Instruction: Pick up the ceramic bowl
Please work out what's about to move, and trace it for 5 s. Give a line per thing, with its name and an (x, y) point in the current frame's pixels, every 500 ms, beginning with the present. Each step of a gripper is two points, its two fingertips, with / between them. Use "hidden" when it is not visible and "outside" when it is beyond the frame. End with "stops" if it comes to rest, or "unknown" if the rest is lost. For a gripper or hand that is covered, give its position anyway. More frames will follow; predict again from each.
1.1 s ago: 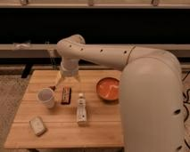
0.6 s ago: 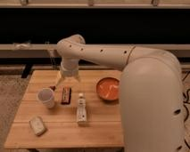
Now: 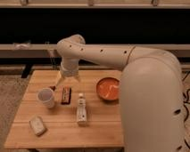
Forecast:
robot's right gripper: (57, 86)/(78, 82) (57, 86)/(78, 82) (57, 86)/(78, 82) (57, 86)/(78, 82) (58, 86)/(78, 81) (72, 81)/(90, 76) (86, 82)/(103, 79) (97, 81)/(114, 80) (104, 83)/(122, 84) (109, 87)/(126, 89) (112, 90)/(126, 93)

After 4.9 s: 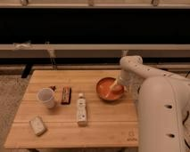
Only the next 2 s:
orange ceramic bowl: (110, 89) (107, 88) (105, 87) (103, 83) (101, 80)
robot's right gripper: (112, 90)/(128, 93) (114, 92)/(120, 94) (116, 90)/(117, 91) (115, 87)/(116, 87) (111, 82)/(112, 82)

